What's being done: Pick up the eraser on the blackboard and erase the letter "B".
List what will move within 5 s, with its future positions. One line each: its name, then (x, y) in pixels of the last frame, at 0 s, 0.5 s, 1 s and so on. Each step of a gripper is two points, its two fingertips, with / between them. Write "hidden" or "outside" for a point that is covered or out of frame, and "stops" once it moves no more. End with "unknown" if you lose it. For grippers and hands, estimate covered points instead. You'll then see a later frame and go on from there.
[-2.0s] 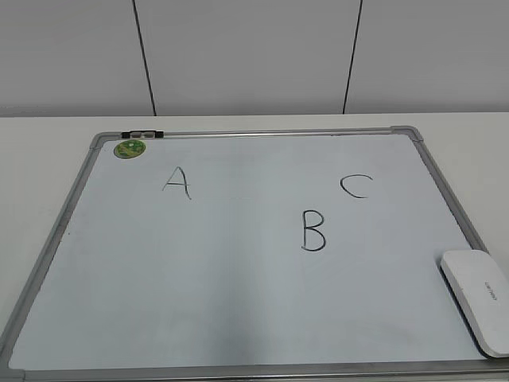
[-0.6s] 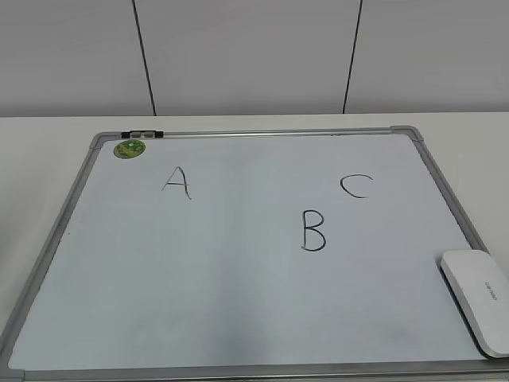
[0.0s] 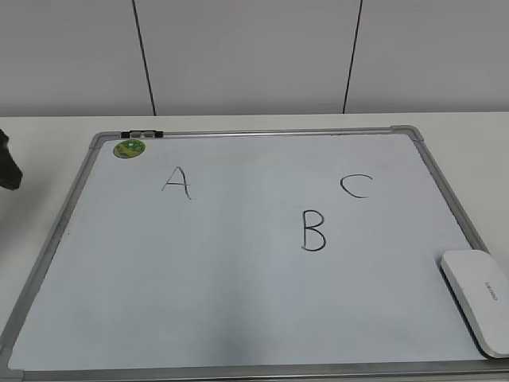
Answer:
left gripper: (0, 192)/(15, 188) (10, 213)/(51, 210) (28, 217)/(60, 215) (33, 219)/(62, 217) (37, 224)/(63, 224) (51, 225)/(63, 225) stops
right gripper: outside outside outside outside outside outside outside outside (490, 292)/(507, 290) (473, 294)/(507, 292) (462, 306)/(507, 302)

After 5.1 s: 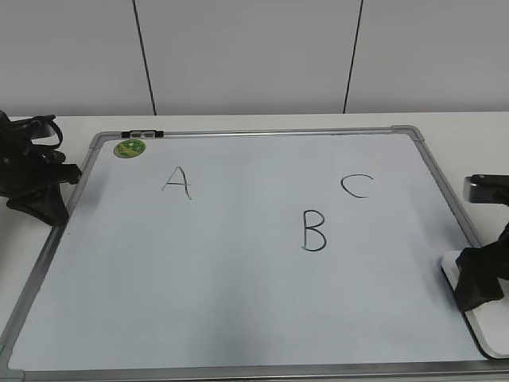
white board eraser: (483, 302) (484, 301) (477, 254) (378, 193) (339, 214) (334, 220) (304, 235) (304, 235) (314, 228) (325, 221) (337, 216)
right gripper: (460, 310)/(507, 306) (459, 310)/(507, 305) (453, 259)/(507, 247) (352, 201)/(408, 185) (318, 224)/(364, 205) (314, 231)/(358, 209) (287, 247)/(326, 220) (286, 246)/(326, 220) (295, 239)/(337, 216) (305, 231)/(348, 212) (318, 225)/(363, 208)

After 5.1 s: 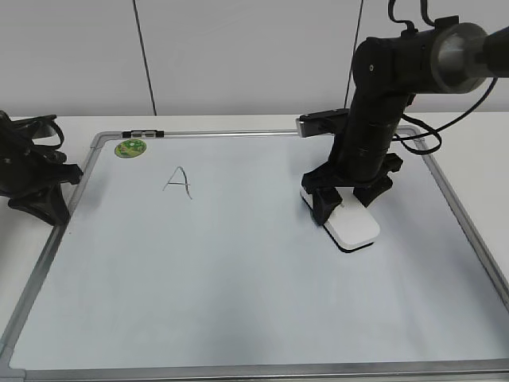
white board eraser: (340, 215) (315, 221) (309, 196) (381, 165) (476, 199) (463, 202) (451, 206) (444, 207) stops
left gripper: (54, 225)/(64, 225) (54, 225)/(63, 225) (54, 225)/(64, 225) (54, 225)/(63, 225) (53, 225)/(63, 225) (53, 225)/(63, 225) (53, 225)/(63, 225) (53, 224)/(64, 224) (50, 212)/(65, 211) (33, 157)/(65, 153) outside
right gripper: (321, 224)/(365, 207) (297, 232)/(339, 209) (290, 208)/(334, 182) (359, 175)/(410, 155) (451, 207)/(507, 197) (440, 208)/(495, 201) (429, 209)/(482, 204) (422, 196)/(472, 195) (424, 159)/(473, 162) (441, 106)/(491, 107) outside

